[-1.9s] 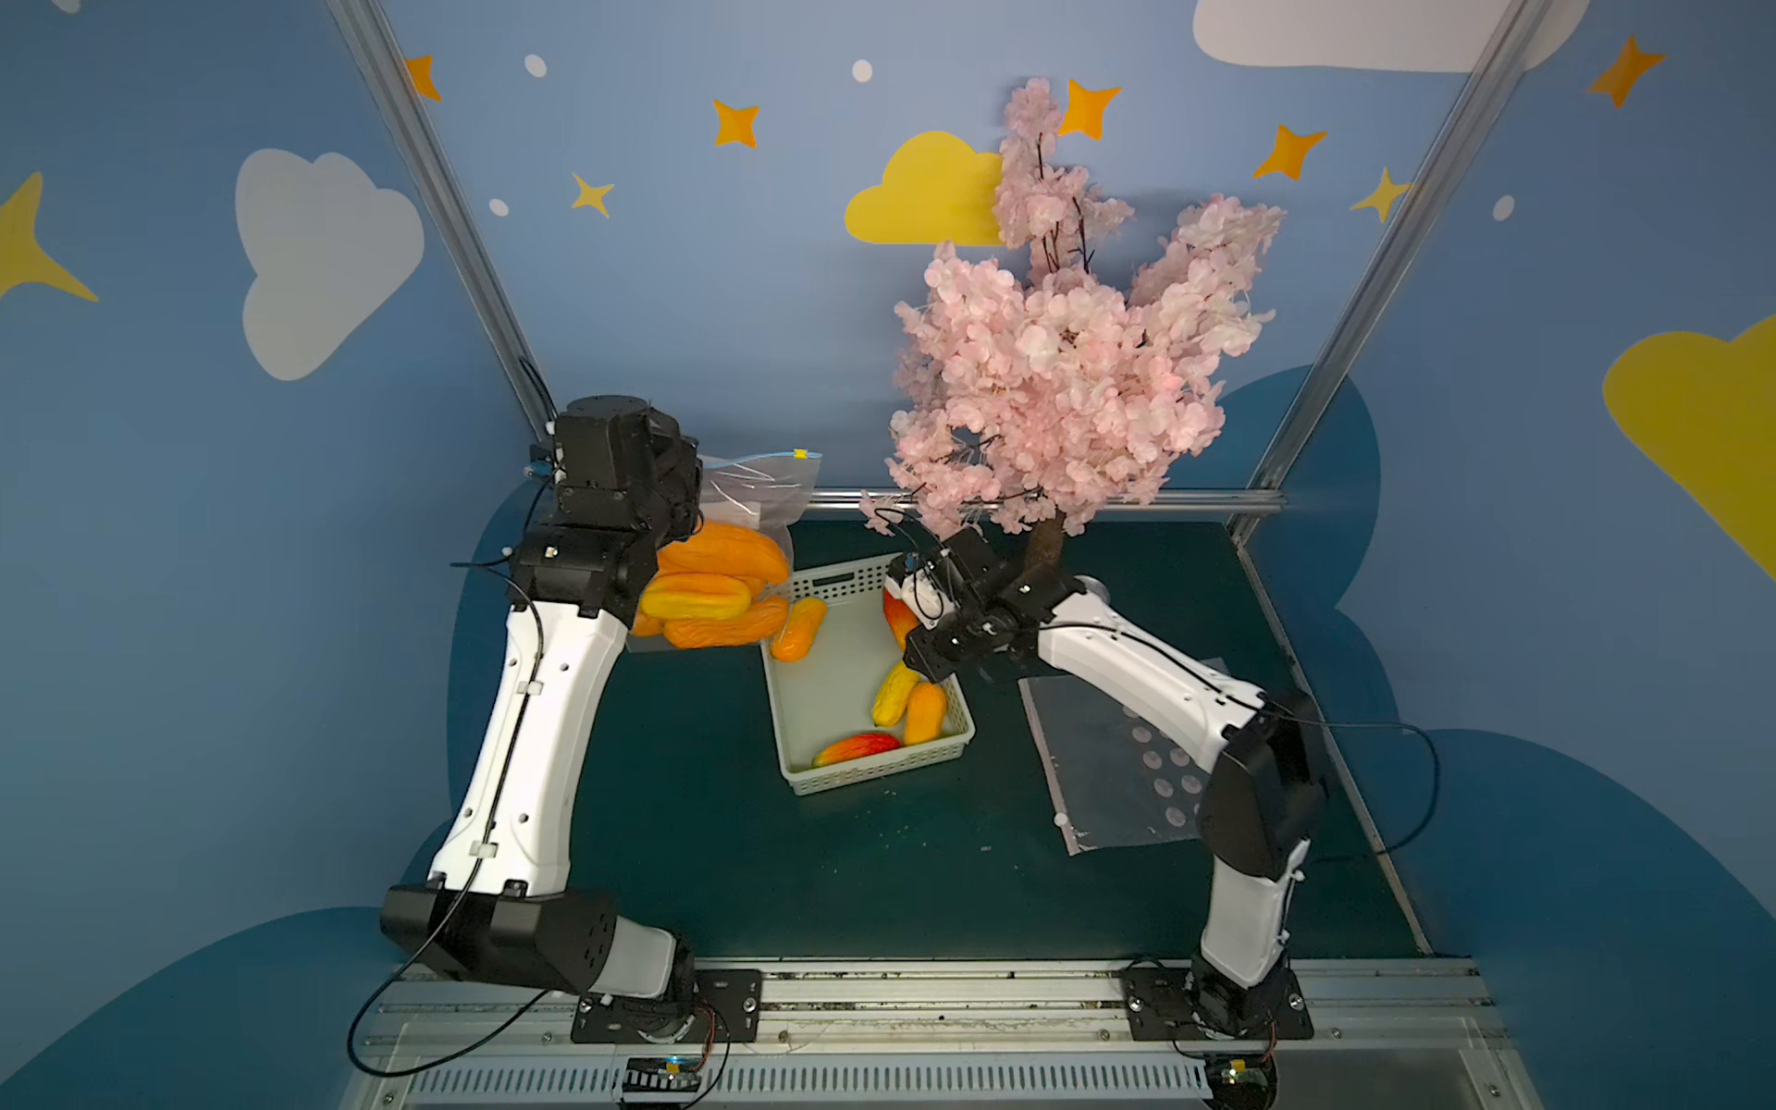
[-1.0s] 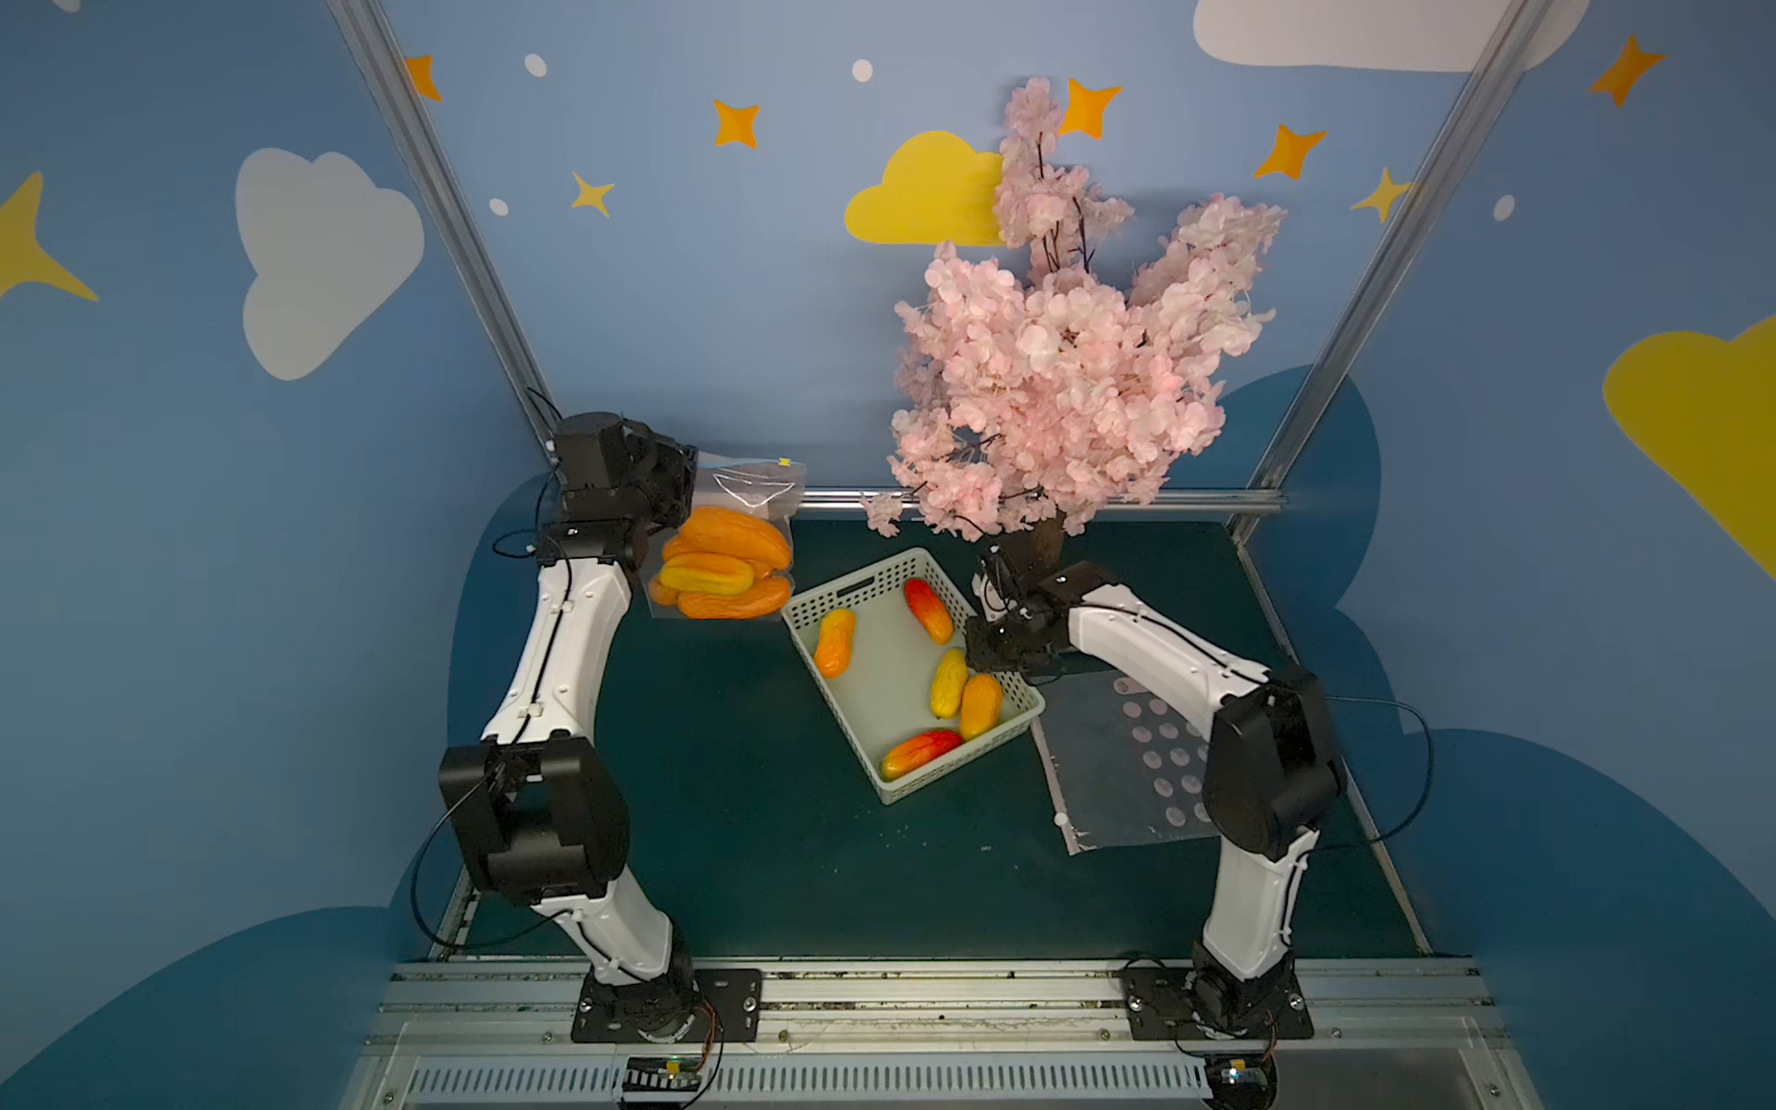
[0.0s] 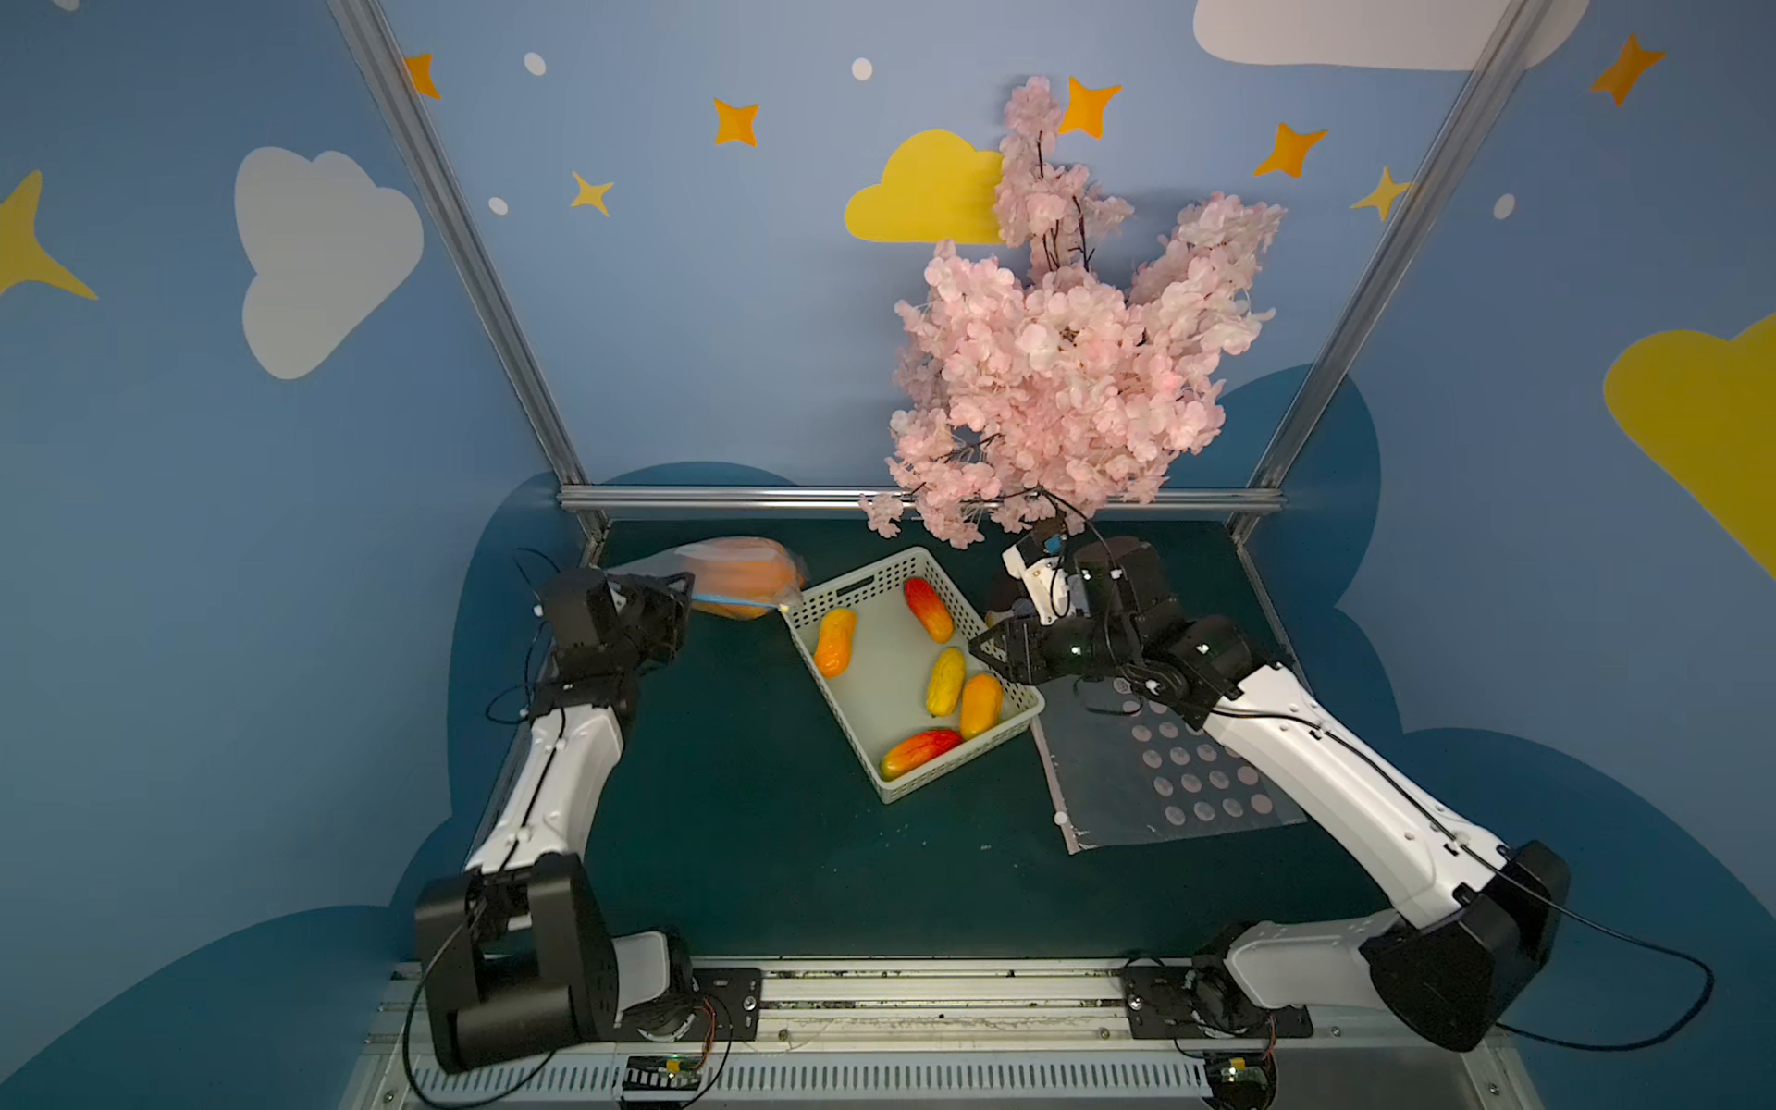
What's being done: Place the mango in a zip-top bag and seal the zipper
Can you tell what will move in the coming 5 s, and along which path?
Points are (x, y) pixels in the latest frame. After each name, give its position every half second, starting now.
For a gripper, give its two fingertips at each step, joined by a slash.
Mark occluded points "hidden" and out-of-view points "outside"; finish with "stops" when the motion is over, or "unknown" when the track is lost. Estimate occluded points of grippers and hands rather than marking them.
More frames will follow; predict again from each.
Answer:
labelled zip bag of orange mangoes: (710, 580) (711, 600) (712, 621) (713, 641) stops
clear zip bag with pink dots: (1157, 752) (1157, 752) (1157, 752) (1157, 752) (1158, 742) (1159, 732) (1154, 722) (1129, 715) (1126, 722) (1121, 729) (1114, 733)
robot's left gripper: (690, 586)/(691, 577) (661, 728)/(663, 718) (724, 663)/(740, 633) (887, 693)/(911, 672) (905, 687)/(930, 668) (937, 682)/(962, 669) (1045, 676)/(1079, 672) (1065, 655)/(1098, 656) (1064, 659)/(1086, 661) (1078, 655)/(1079, 655) (1078, 670)/(1078, 670)
robot's right gripper: (971, 647)/(993, 642) (967, 656)/(989, 650) (1030, 684)/(1064, 683) (1066, 791)/(1097, 797) (1046, 775)/(1060, 776) (1079, 751)/(1081, 751) (1101, 712)/(1101, 712) (1094, 713)/(1095, 713) (1089, 713)/(1090, 713) (1088, 705)/(1094, 708) (1089, 674)/(1103, 682)

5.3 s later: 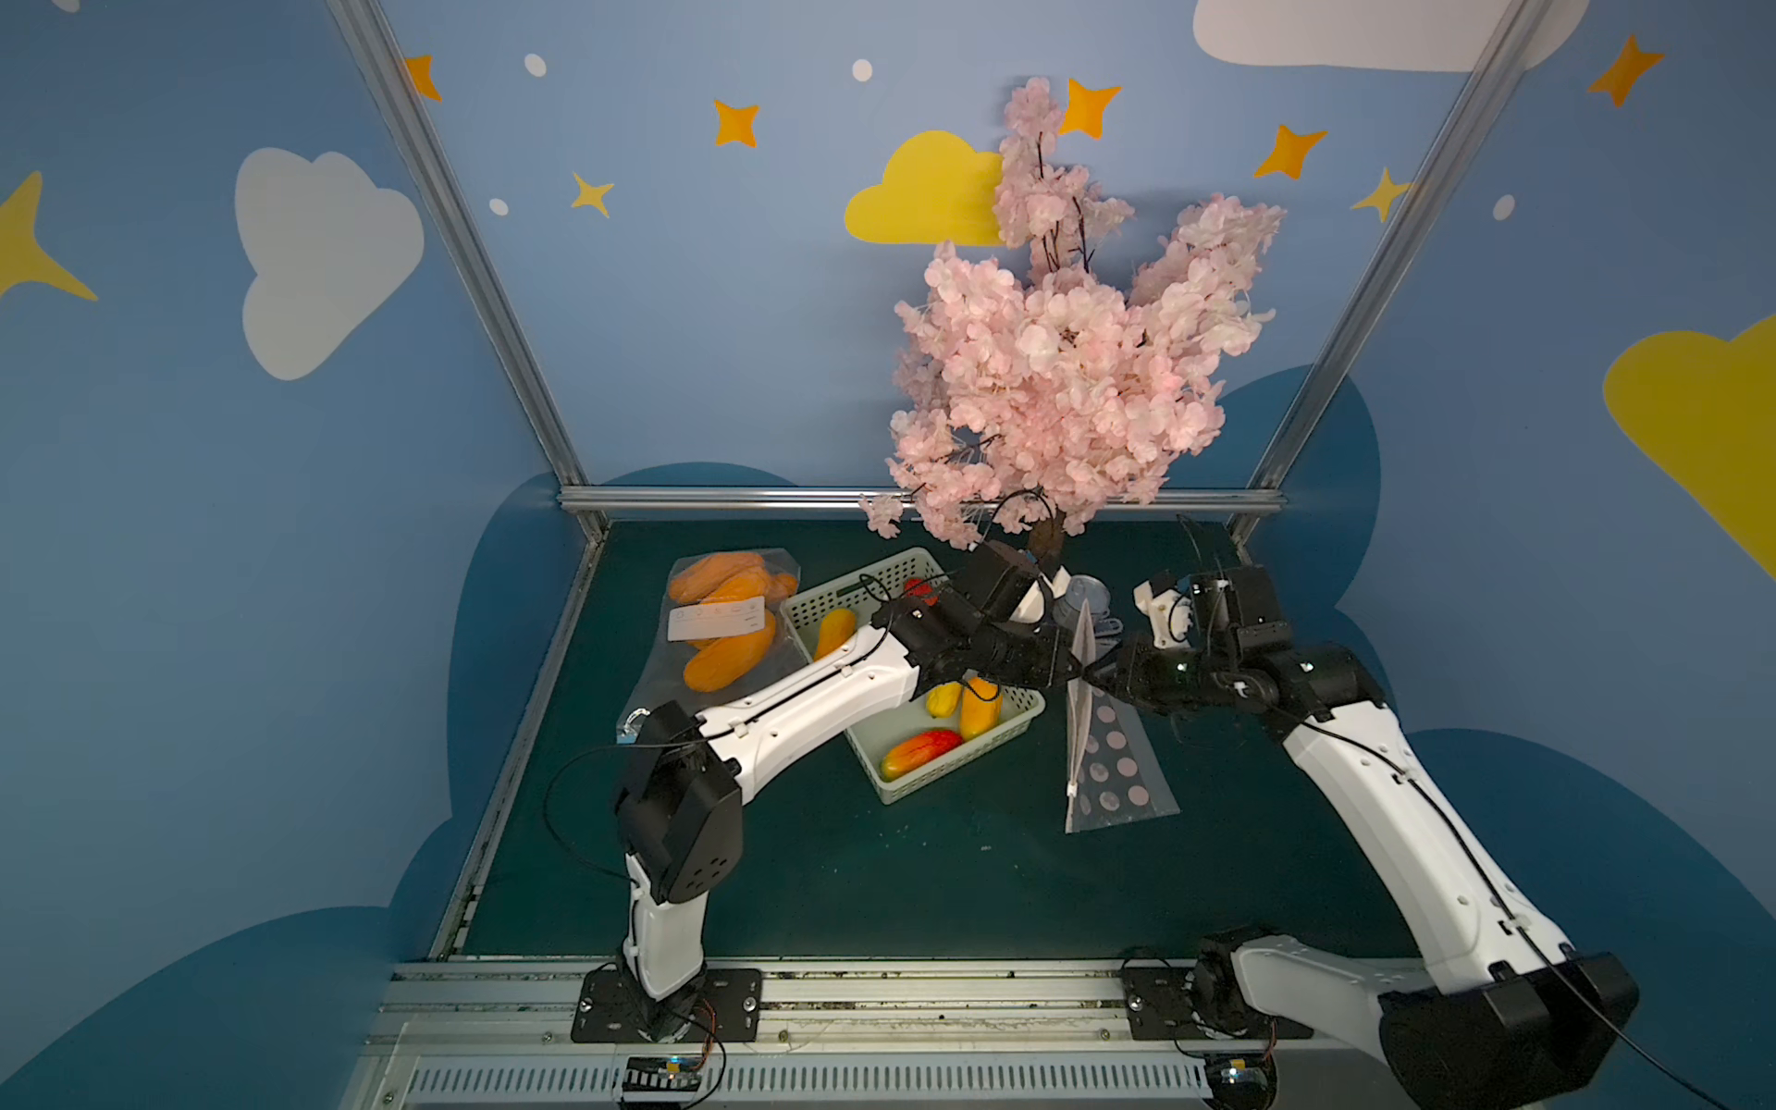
robot's left gripper: (1078, 670)/(1078, 670) (1062, 668)/(1063, 668) (1032, 658)/(1035, 658) (1004, 686)/(1038, 691) (1044, 693)/(1089, 694) (1067, 704)/(1081, 706) (1034, 663)/(1034, 663) (1011, 677)/(1046, 668) (918, 638)/(958, 630) (928, 661)/(967, 664) (934, 678)/(951, 681)
robot's right gripper: (1084, 674)/(1098, 681) (1116, 684)/(1117, 684) (1146, 675)/(1147, 675) (1135, 679)/(1136, 679) (1128, 680)/(1130, 681) (1125, 675)/(1126, 676) (1150, 651)/(1151, 652) (1135, 661)/(1136, 661) stops

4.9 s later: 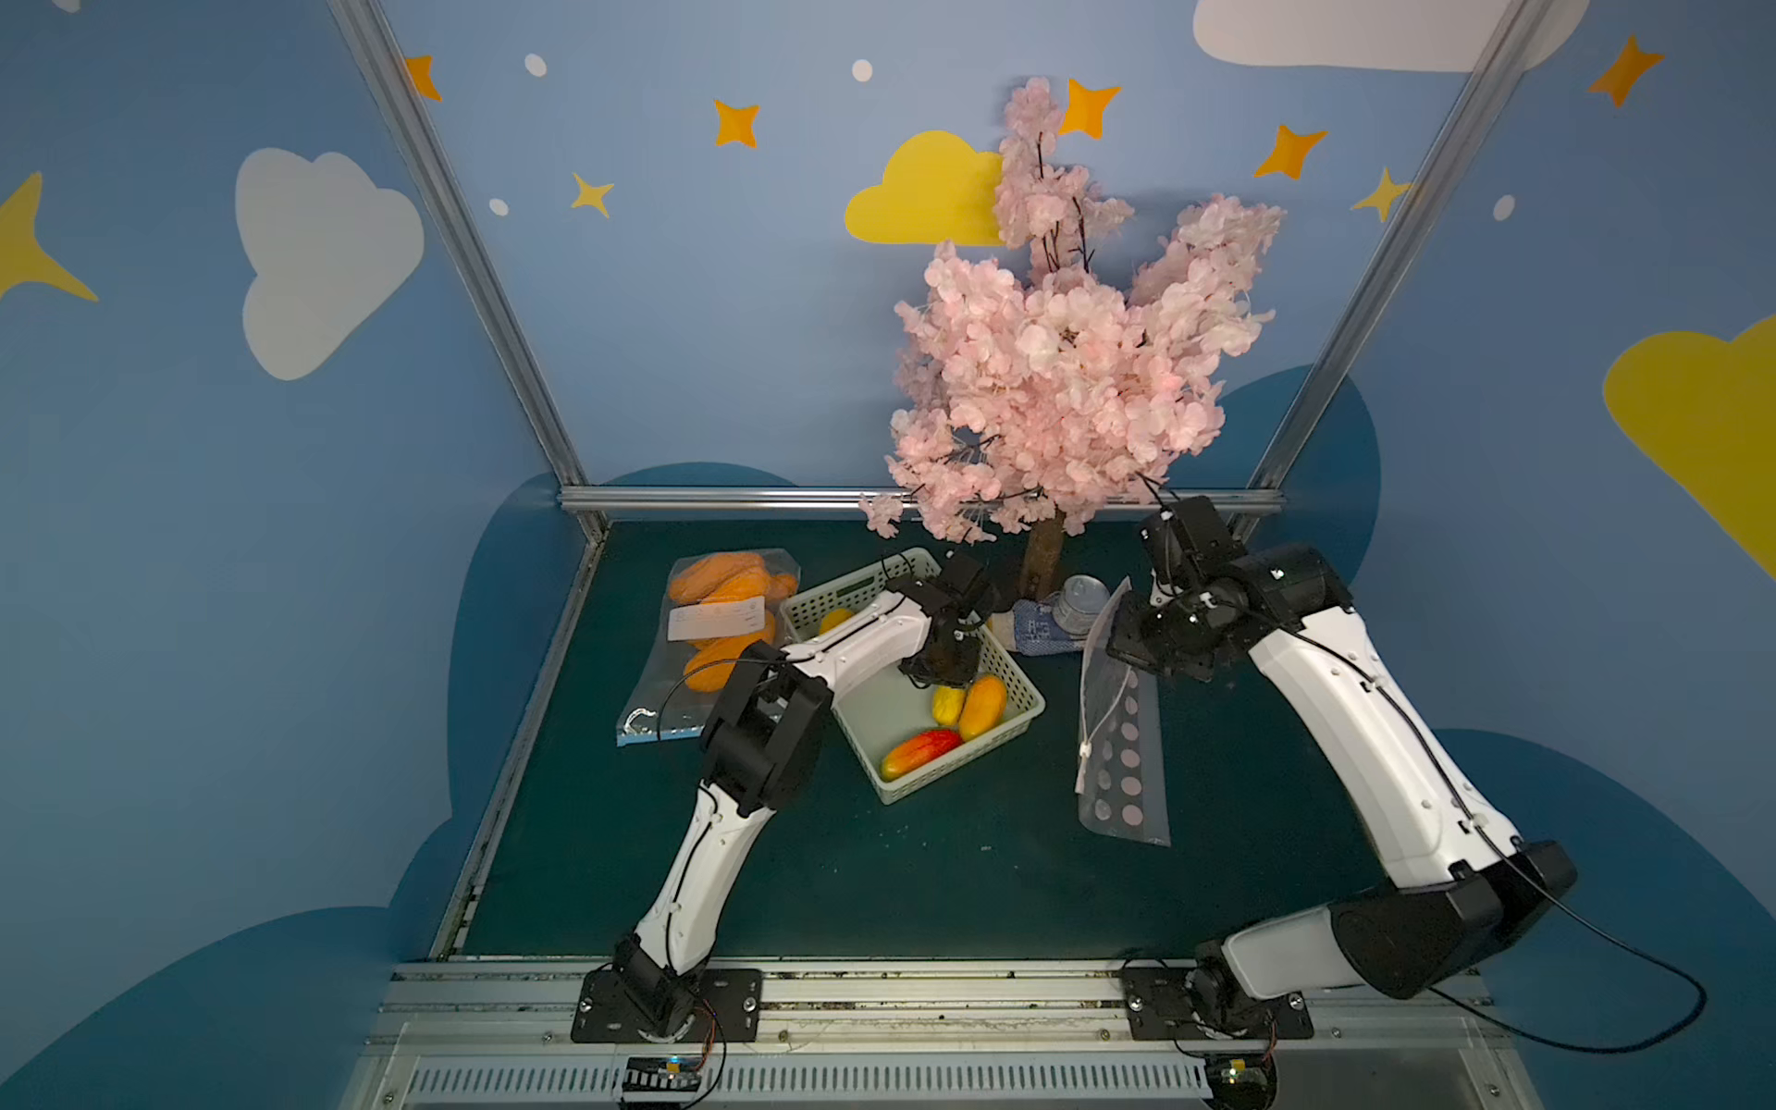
clear zip bag with pink dots: (1121, 721) (1116, 718) (1112, 714) (1107, 710) (1113, 691) (1102, 683) stops
yellow mango: (949, 694) (997, 674) (1045, 655) (1093, 635) (1104, 699) (1091, 746) stops
red-orange mango: hidden hidden hidden (927, 608) (930, 610) (932, 613) (932, 613) (930, 614) (932, 616) (982, 599) (1068, 601)
robot's left gripper: (942, 677)/(959, 680) (996, 586)/(1013, 583) (1076, 611)/(1087, 605) (1081, 626)/(1097, 626) (1064, 632)/(1117, 642) (906, 615)/(955, 599) (885, 643)/(922, 612) (908, 620)/(940, 594) (899, 629)/(919, 615) (970, 600)/(994, 591) (1083, 588)/(1107, 586)
robot's right gripper: (1129, 655)/(1130, 655) (1120, 654)/(1121, 654) (1113, 638)/(1114, 639) (1119, 636)/(1120, 637) (1124, 625)/(1125, 625) stops

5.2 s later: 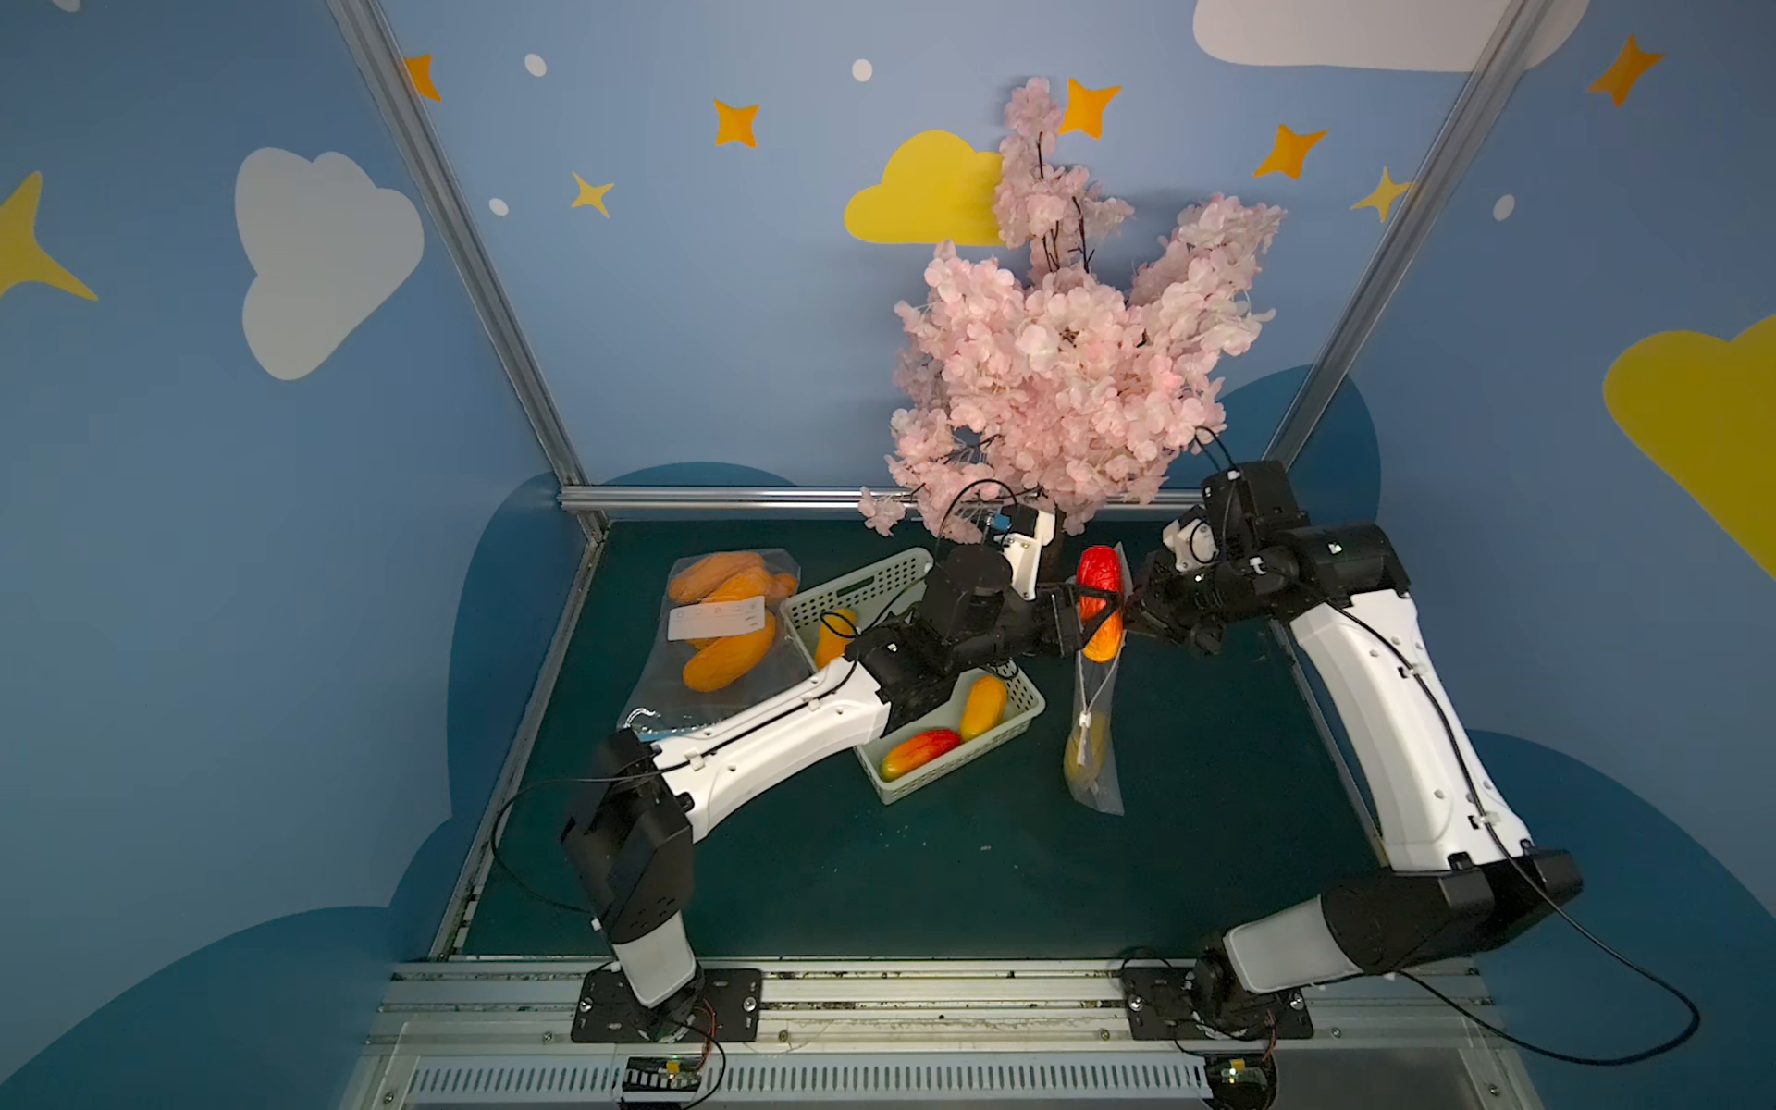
red-orange mango: (1102, 602) (1091, 653) (1104, 724) (1094, 714) (1090, 711) (1086, 712) (1085, 713) (1088, 710) stops
orange mango: (982, 705) (982, 705) (982, 705) (982, 705) (996, 692) (1050, 598) (1086, 571) (1092, 626) (1104, 730) stops
robot's left gripper: (1085, 598)/(1111, 599) (1068, 612)/(1113, 621) (976, 628)/(1033, 636) (958, 696)/(1007, 705) (974, 703)/(994, 707) (1011, 567)/(1034, 567) (1077, 580)/(1097, 577) (1065, 614)/(1088, 618) (1020, 619)/(1076, 634) (838, 630)/(890, 634) (815, 633)/(864, 637)

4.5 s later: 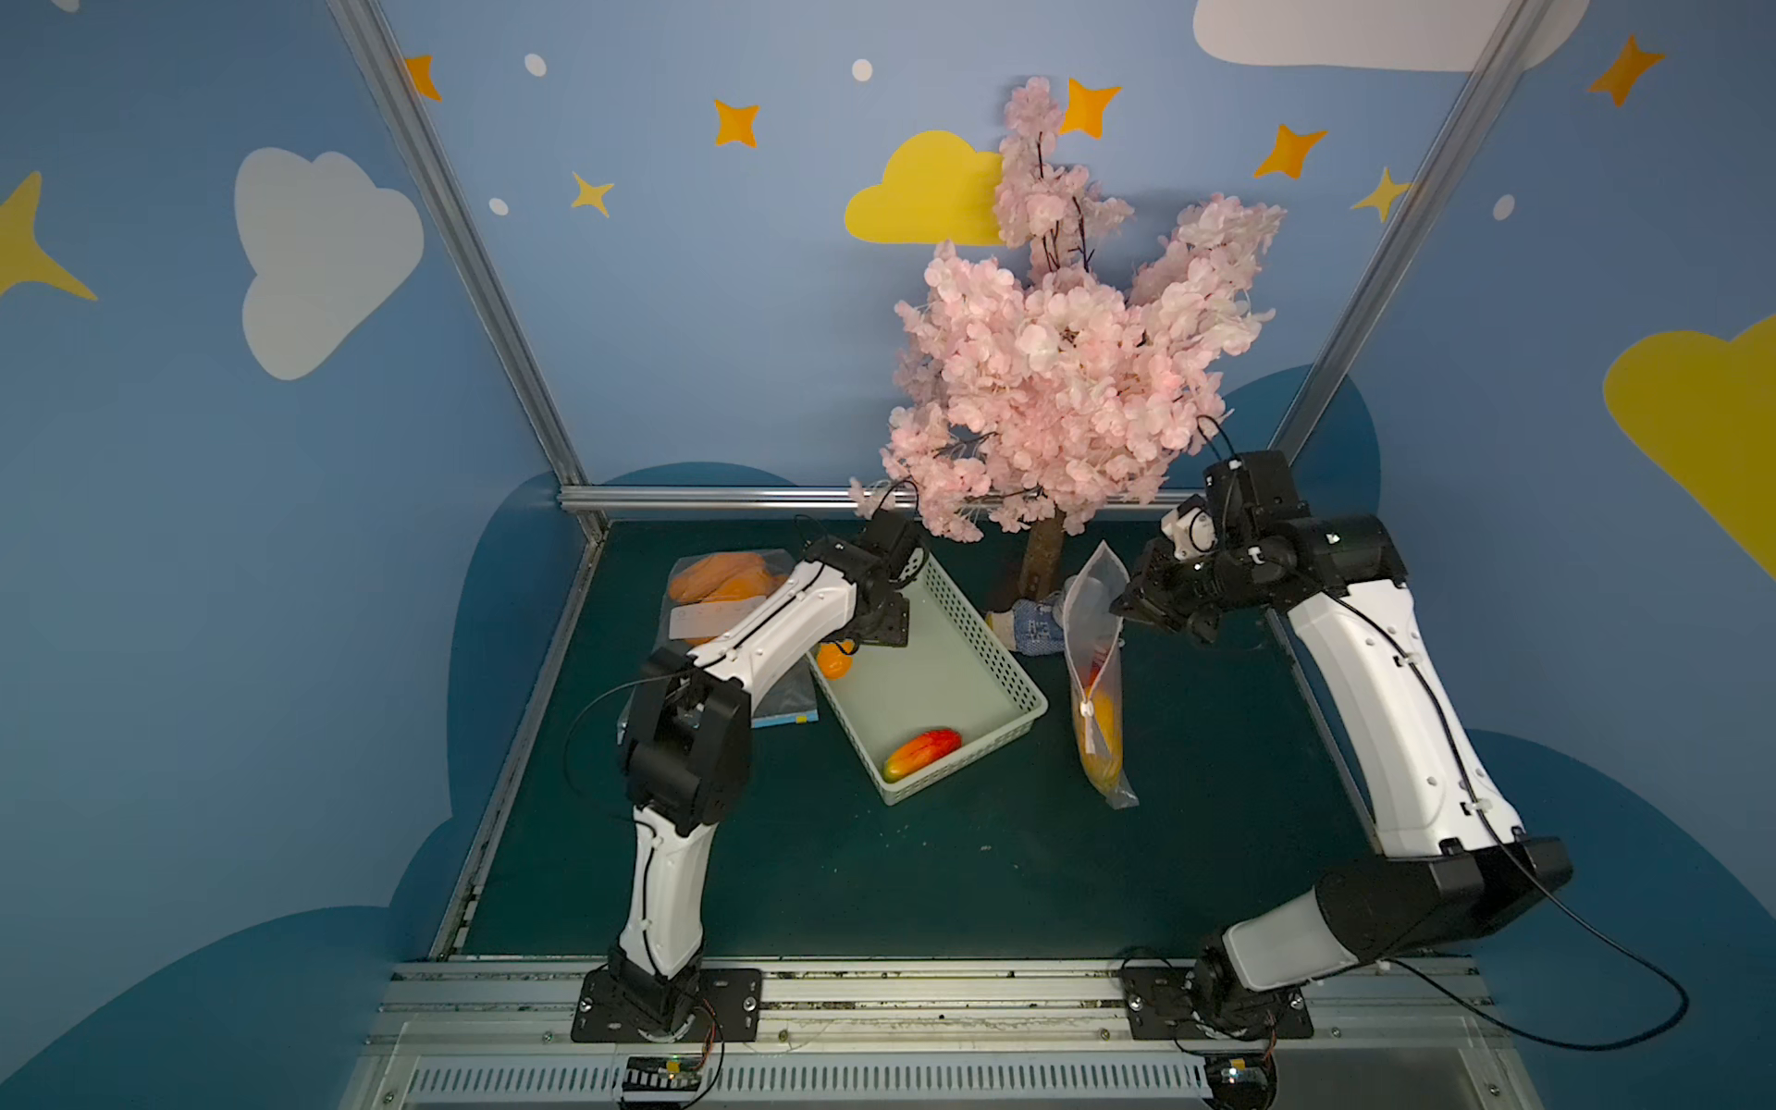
orange mango: (835, 644) (835, 644) (890, 617) (1016, 572) (1084, 571) (1083, 620) (1088, 711) stops
robot's left gripper: (838, 630)/(890, 634) (815, 633)/(864, 637) (849, 641)/(879, 644) (1004, 566)/(1039, 564) (1075, 576)/(1103, 572) (1062, 605)/(1099, 608) (1005, 625)/(1059, 643) (896, 731)/(941, 751) (888, 729)/(926, 754) (891, 736)/(924, 761) (907, 746)/(924, 760)

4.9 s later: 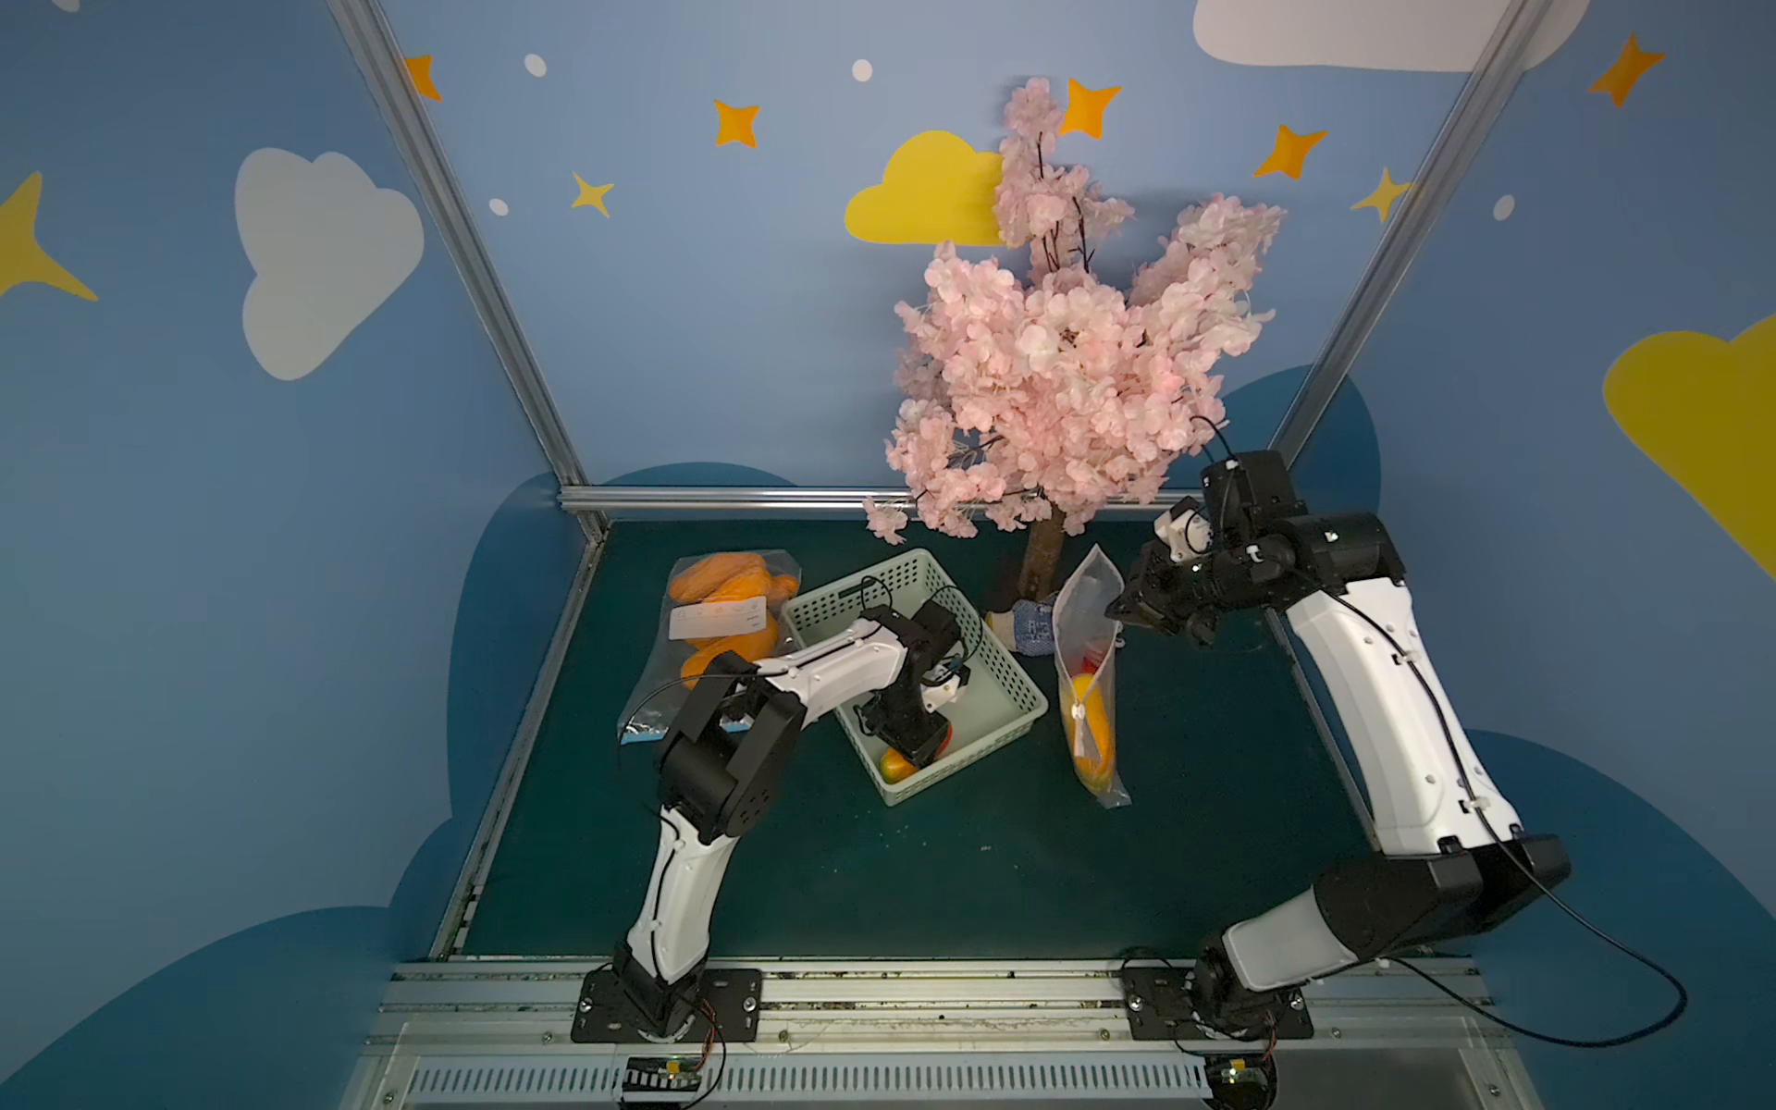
red-orange mango: (1088, 694) (1088, 695) (1088, 696) (1088, 698) (1088, 701) (1104, 700) (1119, 703) stops
red-orange mango: (916, 749) (990, 665) (1065, 580) (1079, 582) (1081, 635) (1097, 667) (1111, 681) (1116, 699) (1113, 710) stops
robot's left gripper: (902, 747)/(926, 767) (927, 671)/(950, 680) (1065, 564)/(1084, 566) (1087, 591)/(1108, 595) (1069, 616)/(1104, 626) (1064, 628)/(1117, 652) (1051, 700)/(1097, 735) (1054, 689)/(1087, 713) (1019, 667)/(1064, 697) (1048, 685)/(1068, 699) (1054, 676)/(1054, 677)
robot's right gripper: (1107, 612)/(1108, 613) (1106, 611)/(1107, 611) (1105, 611)/(1106, 612) (1107, 611)/(1108, 612) (1106, 611)/(1107, 611) (1127, 605)/(1128, 605) (1156, 597)/(1157, 598) stops

